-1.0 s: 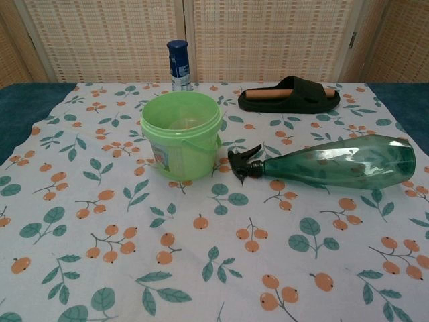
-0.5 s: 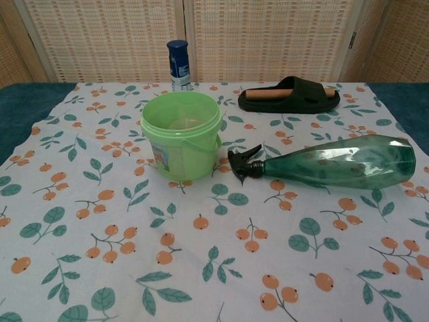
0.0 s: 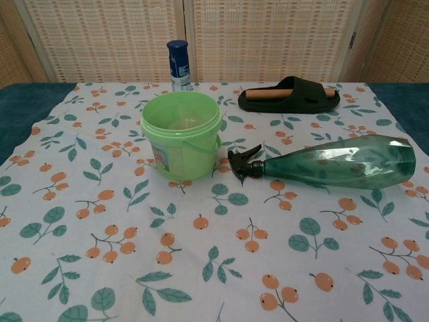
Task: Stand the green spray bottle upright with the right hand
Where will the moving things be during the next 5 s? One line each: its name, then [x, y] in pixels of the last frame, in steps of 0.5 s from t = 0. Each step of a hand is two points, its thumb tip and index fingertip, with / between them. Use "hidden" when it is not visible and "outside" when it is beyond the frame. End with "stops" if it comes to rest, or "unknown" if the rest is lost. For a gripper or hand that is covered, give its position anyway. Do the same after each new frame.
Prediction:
green spray bottle: [333, 163] [333, 163] [333, 163] [333, 163] [333, 163] [333, 162] [336, 164] [319, 131] [318, 87] [336, 100] [343, 106]
right robot hand: outside [340, 119]/[333, 70] [297, 164]/[288, 119] [290, 176]/[282, 135] [282, 180]/[276, 146] [277, 176]/[281, 152] [282, 168]/[289, 145] [272, 123]/[285, 98] [328, 56]/[355, 32] [345, 63]/[366, 44] [350, 67]/[369, 51]

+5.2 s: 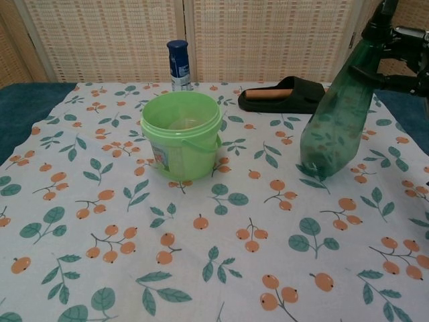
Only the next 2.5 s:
right robot hand: [349, 69]/[369, 52] [351, 74]/[369, 58] [343, 90]/[366, 69] [342, 106]/[371, 66] [376, 132]/[395, 62] outside

